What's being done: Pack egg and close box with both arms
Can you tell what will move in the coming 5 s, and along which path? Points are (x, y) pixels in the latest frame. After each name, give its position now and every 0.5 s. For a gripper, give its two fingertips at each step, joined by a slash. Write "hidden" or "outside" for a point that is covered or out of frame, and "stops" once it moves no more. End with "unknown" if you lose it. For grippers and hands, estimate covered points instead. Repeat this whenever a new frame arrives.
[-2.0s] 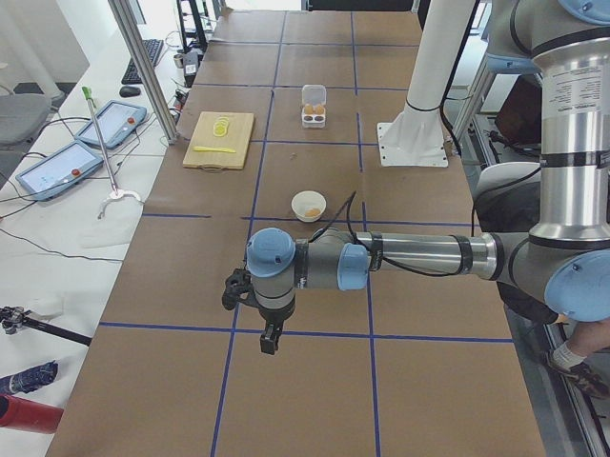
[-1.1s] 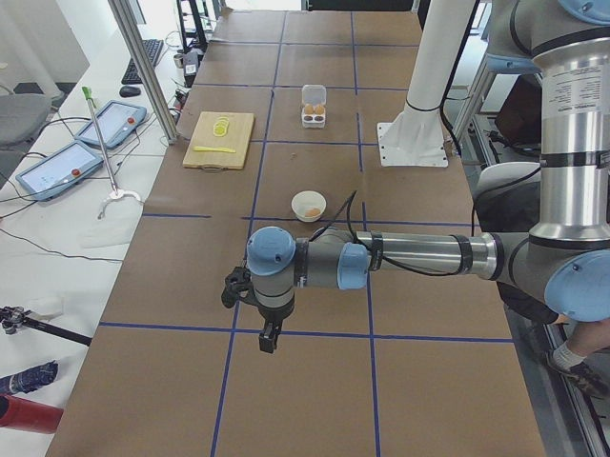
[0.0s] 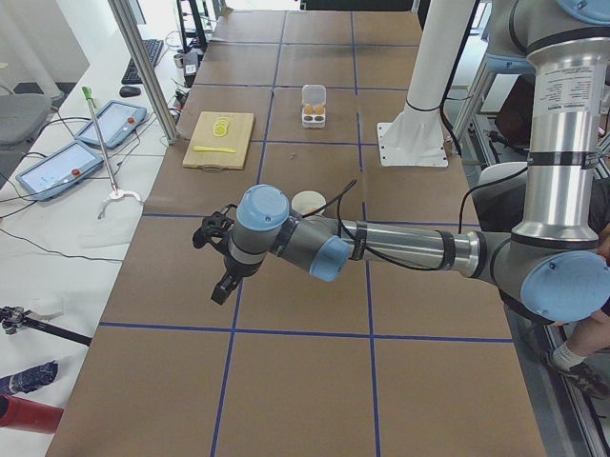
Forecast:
robot's left gripper: (218, 294)/(241, 267) (208, 272)/(234, 249) (229, 244)/(250, 221) (248, 223)/(261, 199) (274, 207)/(280, 187) (291, 208)/(293, 190) (304, 212)/(304, 195) (308, 214)/(308, 198) stops

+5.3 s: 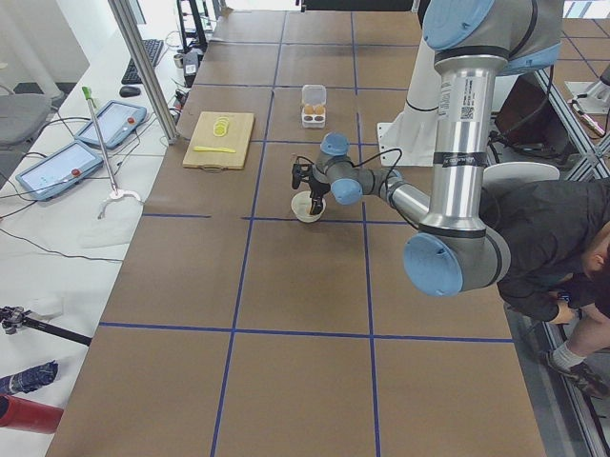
brown egg: (314, 210) (314, 209) (314, 208) (314, 207) (314, 205) (313, 203) (309, 192) (298, 164) (290, 138) (296, 120) (302, 104)
robot's left gripper: (312, 214)/(313, 198) (311, 212)/(312, 197) (310, 213)/(310, 200) (314, 213)/(314, 200) (316, 213)/(317, 200) (316, 211)/(317, 201) (312, 205)/(313, 195) (301, 180)/(303, 169) (291, 141)/(293, 130) (297, 118)/(300, 106) (301, 113)/(304, 102)

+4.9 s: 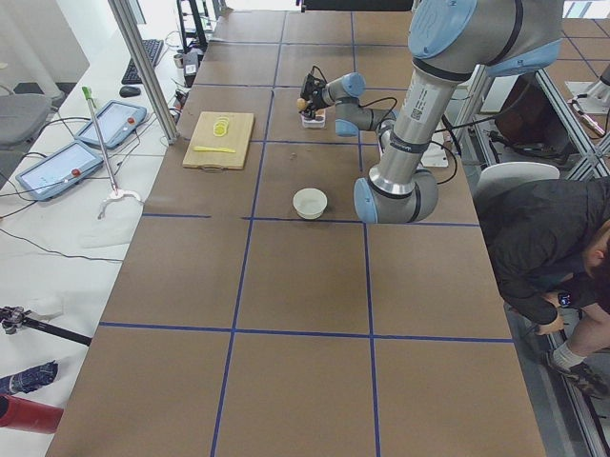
brown egg: (301, 104) (304, 105) (306, 106) (309, 107) (312, 107) (315, 108) (315, 108) (315, 108) (316, 110) (319, 115) (319, 116)
robot's left gripper: (301, 112)/(304, 101) (302, 113)/(306, 103) (306, 113)/(310, 103) (310, 112)/(314, 103) (313, 113)/(318, 104) (314, 115)/(319, 106) (315, 115)/(320, 106) (316, 114)/(321, 106) (315, 115)/(321, 105) (315, 114)/(323, 102) (317, 105)/(328, 89)

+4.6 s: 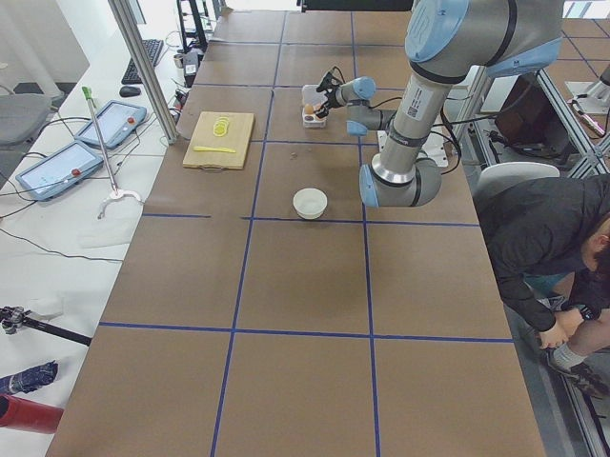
robot's left gripper: (316, 113)/(325, 97) (316, 106)/(327, 90) (306, 118)/(316, 102) (271, 134)/(283, 120) (246, 178)/(261, 164) (223, 259)/(238, 236) (247, 317)/(257, 283) (255, 325)/(264, 289) stops
robot's right gripper: (304, 13)/(299, 7) (304, 13)/(299, 7) (304, 12)/(299, 6) (301, 9)/(298, 3) (299, 11)/(299, 6) (303, 25)/(303, 20) (312, 47)/(312, 40) (321, 71)/(321, 64) (317, 93)/(317, 84) (313, 99)/(315, 89) (303, 77)/(304, 67)

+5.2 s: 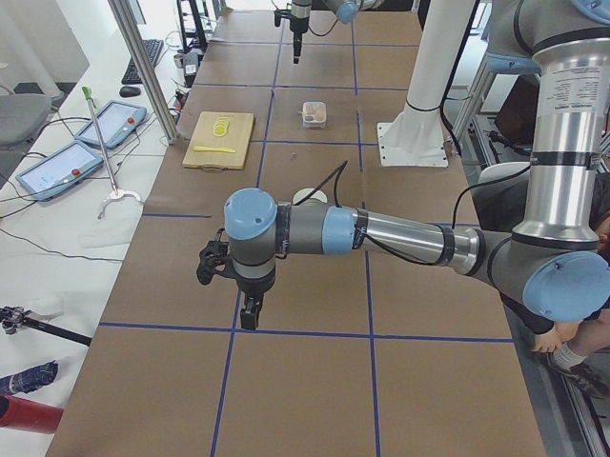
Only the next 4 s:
robot's left gripper: (254, 324)/(264, 289) (253, 323)/(263, 288) (252, 323)/(262, 288) (254, 326)/(264, 290) (254, 323)/(264, 288) (256, 323)/(266, 288) (260, 326)/(269, 290) (263, 329)/(272, 293) (265, 330)/(273, 294)
robot's right gripper: (298, 66)/(298, 56) (294, 31)/(290, 20) (312, 8)/outside (324, 4)/outside stops

